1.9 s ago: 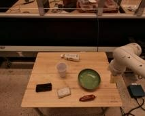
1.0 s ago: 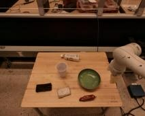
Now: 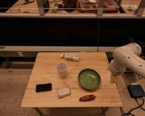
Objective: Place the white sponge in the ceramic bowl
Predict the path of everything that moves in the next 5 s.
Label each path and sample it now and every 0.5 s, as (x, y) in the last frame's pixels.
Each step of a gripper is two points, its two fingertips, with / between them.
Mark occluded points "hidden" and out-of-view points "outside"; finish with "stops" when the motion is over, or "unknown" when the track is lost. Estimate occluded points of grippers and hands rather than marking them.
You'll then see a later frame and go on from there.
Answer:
robot's right gripper: (112, 82)/(108, 68) (112, 82)/(108, 68) (109, 82)/(105, 69) (89, 86)/(82, 72) (86, 88)/(79, 74) (83, 89)/(77, 74) (83, 90)/(80, 75) (91, 94)/(88, 79) (88, 98)/(85, 82) (82, 98)/(79, 82) (80, 99)/(79, 83)

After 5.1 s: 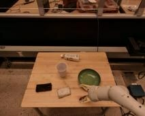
robot's right gripper: (80, 100)/(80, 84) (80, 100)/(80, 84) (77, 102)/(77, 87) (70, 105)/(71, 89) (68, 105)/(69, 90) (68, 103)/(70, 88) (67, 101)/(70, 87) (67, 101)/(70, 87) (67, 100)/(69, 86) (67, 97)/(70, 84) (68, 96)/(71, 83)

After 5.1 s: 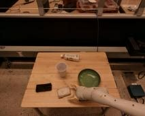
white sponge: (64, 93) (64, 93) (63, 92) (62, 92) (63, 91) (64, 90) (72, 88) (83, 87) (89, 85) (86, 79) (86, 77)
robot's right gripper: (68, 96)/(71, 83) (68, 97)/(71, 84) (68, 93)/(70, 87) (69, 91)/(70, 90) (66, 87)/(66, 86) (71, 87)/(71, 86) (80, 85)/(80, 84) (91, 85)/(91, 84) (99, 85)/(99, 84) (95, 80)/(95, 79) (89, 76)/(91, 72)

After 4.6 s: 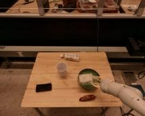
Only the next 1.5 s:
white sponge: (86, 78) (86, 76) (87, 74) (87, 72)
robot's right gripper: (93, 78)/(94, 77) (89, 76)/(91, 71) (89, 78)/(97, 65) (90, 78)/(99, 64)

